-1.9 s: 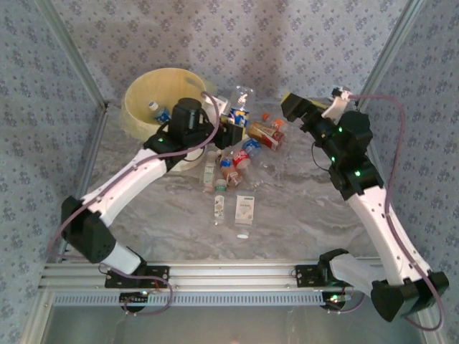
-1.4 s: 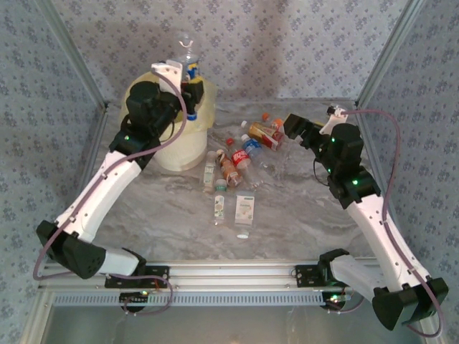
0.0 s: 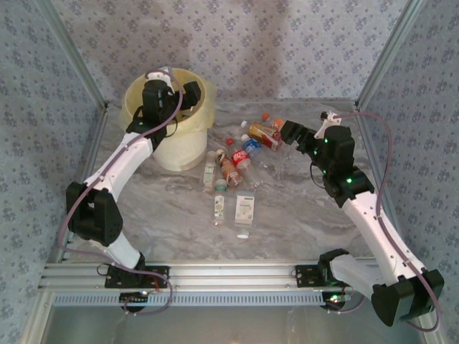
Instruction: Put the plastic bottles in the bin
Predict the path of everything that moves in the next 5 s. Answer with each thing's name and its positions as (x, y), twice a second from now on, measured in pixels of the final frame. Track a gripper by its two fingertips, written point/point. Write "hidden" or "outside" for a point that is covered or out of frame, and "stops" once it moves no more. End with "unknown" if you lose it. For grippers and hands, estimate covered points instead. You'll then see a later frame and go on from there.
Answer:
square clear bottle with white label: (245, 214) (245, 214) (245, 214) (243, 214) (242, 214) (245, 213) (249, 212) (249, 212) (249, 211) (246, 197) (232, 160)
robot's left gripper: (174, 91)/(194, 85) (172, 85)/(195, 79) (187, 107)/(210, 105) (178, 133)/(201, 131) (173, 137)/(198, 133) (173, 138)/(197, 134) (172, 140)/(197, 137) (168, 148)/(193, 145) (165, 152)/(190, 148) (171, 153)/(195, 149) (197, 150)/(218, 150)
robot's right gripper: (287, 123)/(310, 132) (285, 129)/(308, 138) (273, 157)/(297, 167) (242, 192)/(267, 195) (232, 206)/(258, 206) (237, 203)/(263, 203) (246, 196)/(272, 198) (237, 211)/(263, 210) (240, 222)/(263, 219) (239, 210)/(260, 206) (228, 175)/(248, 166)

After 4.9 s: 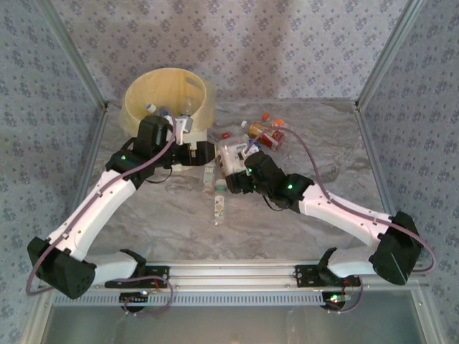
square clear bottle with white label: (234, 159) (223, 161) (211, 147) (198, 122) (186, 97) (157, 86) (144, 101) (150, 117) (153, 120) stops
robot's left gripper: (193, 150)/(214, 150) (203, 152)/(223, 150) (209, 145)/(220, 144) (208, 135)/(219, 135) (188, 98)/(203, 100) (140, 74)/(157, 74) (124, 84)/(140, 83) (127, 90)/(154, 86) (174, 124)/(203, 122) (191, 184)/(217, 185) (204, 199)/(228, 204)
robot's right gripper: (231, 177)/(251, 170) (216, 171)/(234, 160) (209, 172)/(226, 159) (227, 162)/(250, 146) (279, 141)/(306, 145) (286, 142)/(312, 150) (285, 144)/(310, 153) (285, 147)/(309, 156) stops

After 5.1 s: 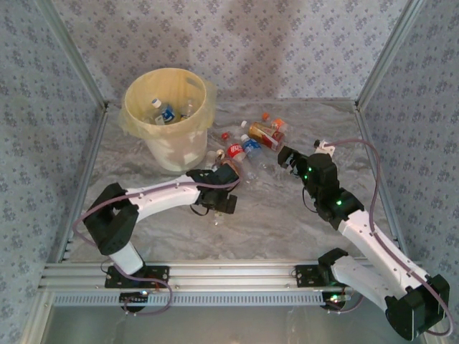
clear bottle with green collar and fruit label: (219, 203) (217, 201) hidden (222, 174) (223, 143) (186, 98) (175, 89) (173, 92) hidden hidden hidden
robot's left gripper: (204, 200)/(228, 206) (208, 207)/(224, 211) (208, 200)/(221, 204) (215, 179)/(229, 184) (218, 147)/(232, 153) (184, 98)/(200, 102) (153, 88)/(169, 88) (166, 104)/(180, 103) (174, 105)/(195, 101) (178, 99)/(200, 97) (205, 116)/(228, 123)
robot's right gripper: (286, 149)/(310, 159) (288, 148)/(311, 159) (282, 149)/(306, 158) (272, 151)/(295, 154) (263, 148)/(285, 148) (250, 150)/(271, 146) (247, 151)/(268, 146) (248, 151)/(270, 145) (248, 152)/(271, 147) (249, 151)/(272, 147) (258, 148)/(282, 147)

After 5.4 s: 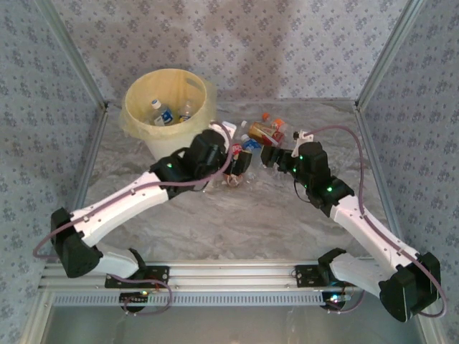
clear tea bottle with pale label: (209, 172) (209, 172) (209, 172) (210, 171) (215, 170) (217, 171) (220, 163) (231, 152) (231, 122) (204, 90) (159, 77)
robot's left gripper: (219, 142)/(246, 153) (222, 169)/(247, 178) (197, 178)/(222, 180) (199, 177)/(221, 177) (208, 176)/(225, 177) (213, 176)/(226, 178) (213, 171)/(227, 174) (222, 160)/(236, 166) (225, 129)/(238, 137) (202, 86)/(217, 94) (153, 84)/(170, 84)

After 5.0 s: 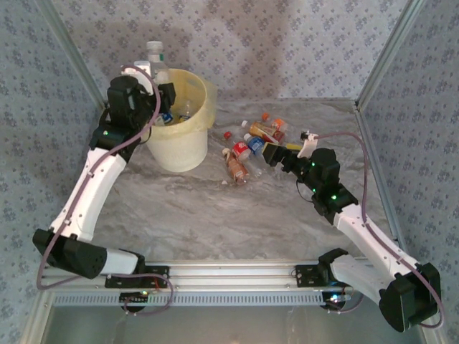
clear tea bottle with pale label: (159, 77) (149, 88) (166, 112) hidden (168, 115) stops
cola bottle with red label: (244, 154) (244, 154) (244, 154) (244, 154) (244, 154) (244, 154) (243, 155) (230, 161) (223, 165) (225, 164) (227, 164)
water bottle with blue label: (261, 152) (261, 152) (261, 152) (261, 152) (261, 152) (261, 152) (260, 152) (250, 159) (244, 161) stops
bottle with gold and red label: (265, 135) (265, 135) (265, 135) (265, 135) (265, 135) (265, 135) (264, 135) (257, 142) (257, 148) stops
brown coffee bottle: (236, 167) (236, 167) (236, 167) (236, 167) (236, 167) (236, 167) (235, 168) (220, 173) (199, 177) (196, 176) (194, 175)
robot's left gripper: (152, 85)/(169, 84) (142, 99)/(158, 97) (139, 104)/(164, 99) (153, 107)/(177, 102) (162, 124)/(183, 123) (160, 124)/(181, 123) (162, 126)/(183, 124) (162, 127)/(184, 125) (162, 129)/(183, 127) stops
robot's right gripper: (266, 144)/(286, 146) (267, 146)/(287, 148) (265, 148)/(286, 152) (268, 149)/(291, 153) (284, 132)/(305, 136) (281, 119)/(298, 121) (273, 124)/(288, 126) (268, 135)/(282, 136) (273, 146)/(288, 148) (267, 128)/(283, 129) (271, 138)/(282, 138)

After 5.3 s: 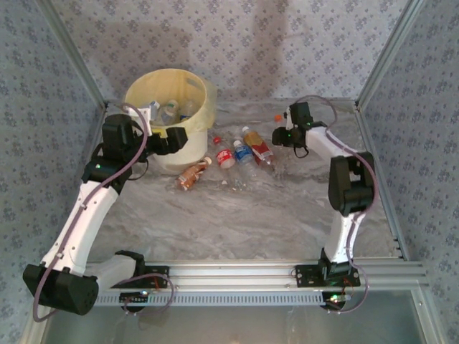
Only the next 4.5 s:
clear bottle with orange cap and label: (282, 134) (262, 146) (243, 156) (234, 158) (229, 157) (228, 155) (200, 124) (151, 97) (171, 117) (182, 113)
robot's left gripper: (164, 133)/(185, 131) (192, 139)/(210, 139) (217, 143)/(234, 138) (219, 137)/(230, 132) (222, 135)/(228, 132) (219, 130)/(226, 127) (180, 84)/(188, 82) (119, 67)/(130, 63) (150, 89)/(165, 82) (167, 89)/(188, 86)
robot's right gripper: (276, 139)/(288, 140) (271, 155)/(283, 155) (233, 165)/(243, 161) (224, 166)/(233, 161) (221, 167)/(233, 161) (236, 162)/(253, 154) (267, 147)/(288, 142) (266, 146)/(288, 144) (265, 147)/(287, 145) (266, 154)/(288, 157)

